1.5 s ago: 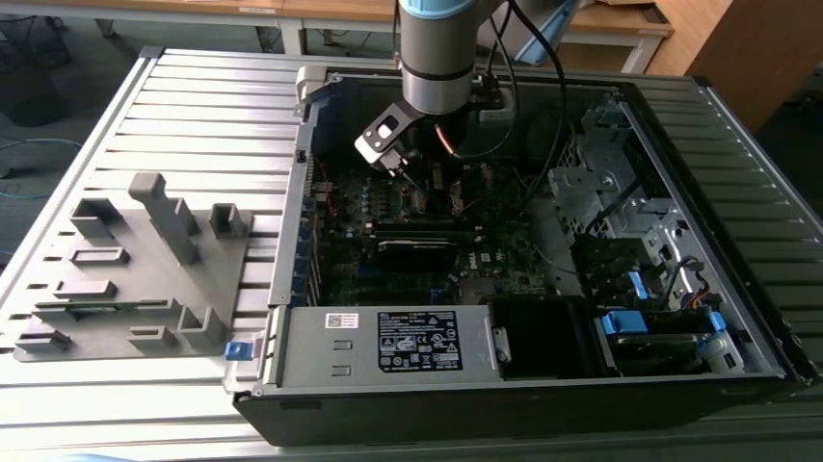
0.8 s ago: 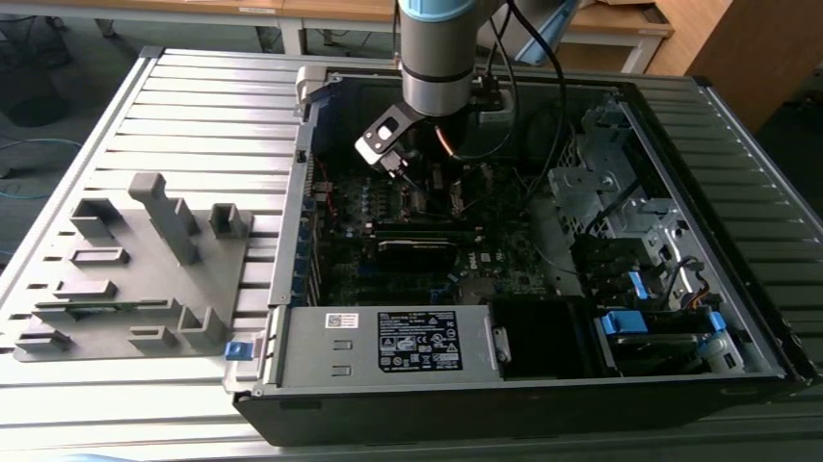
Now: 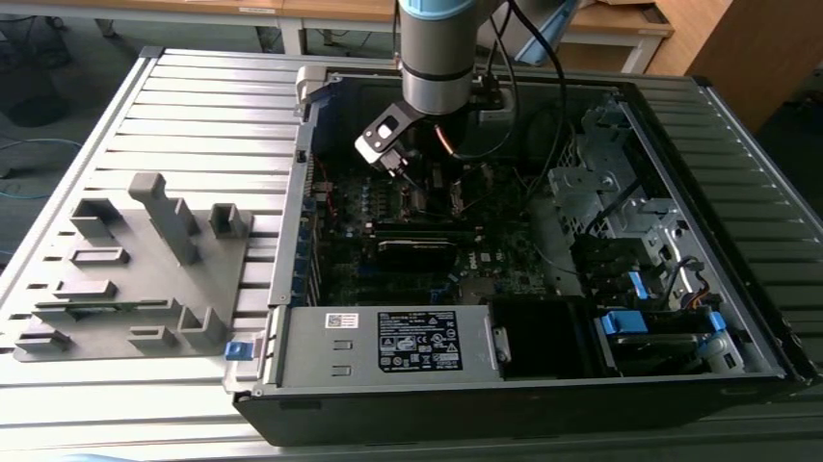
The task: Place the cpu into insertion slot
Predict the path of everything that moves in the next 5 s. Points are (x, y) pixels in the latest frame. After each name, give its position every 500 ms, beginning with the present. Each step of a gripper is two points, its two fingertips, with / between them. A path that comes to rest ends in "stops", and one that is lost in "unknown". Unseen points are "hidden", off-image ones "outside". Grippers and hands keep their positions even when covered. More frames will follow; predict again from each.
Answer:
gripper: (437, 212)/(434, 184) (438, 208)/(434, 179) (439, 202)/(435, 173) (439, 200)/(435, 172) (439, 200)/(435, 171) (439, 201)/(435, 172) (439, 201)/(435, 172) (439, 201)/(435, 172) (439, 200)/(435, 174) (438, 196)/(436, 180) (437, 190)/(437, 186)

